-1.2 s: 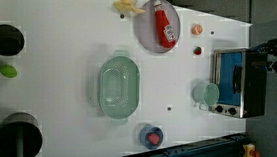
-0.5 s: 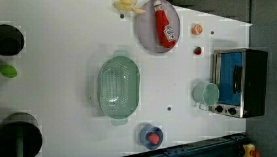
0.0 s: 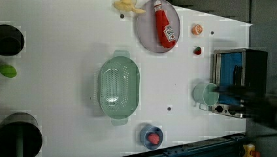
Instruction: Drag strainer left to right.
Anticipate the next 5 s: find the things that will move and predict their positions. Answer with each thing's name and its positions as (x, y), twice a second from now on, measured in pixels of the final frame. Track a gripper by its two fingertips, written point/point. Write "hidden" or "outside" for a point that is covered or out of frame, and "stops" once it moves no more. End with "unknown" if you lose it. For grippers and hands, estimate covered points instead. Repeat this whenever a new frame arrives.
green oval strainer: (119, 88) (119, 88) (119, 88) (119, 88) (120, 87) (123, 87) (132, 87) (145, 85) (160, 84) (170, 83) (179, 83)
black robot gripper: (212, 90)/(217, 101) (133, 100)/(149, 116) (123, 91)/(134, 109) (115, 83)/(120, 104) (119, 83)/(123, 103) (127, 76)/(129, 96) (138, 76)/(140, 96) (150, 75)/(151, 94) (164, 75)/(164, 93) (173, 74)/(174, 91) (182, 73)/(184, 90)

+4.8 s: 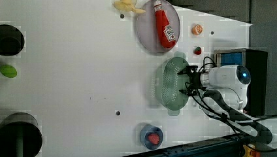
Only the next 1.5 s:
green oval strainer: (175, 83) (184, 82) (189, 83) (190, 84)
black robot gripper: (177, 74)/(179, 91) (189, 72)/(190, 89) (192, 75)/(194, 91) (197, 70)/(203, 86)

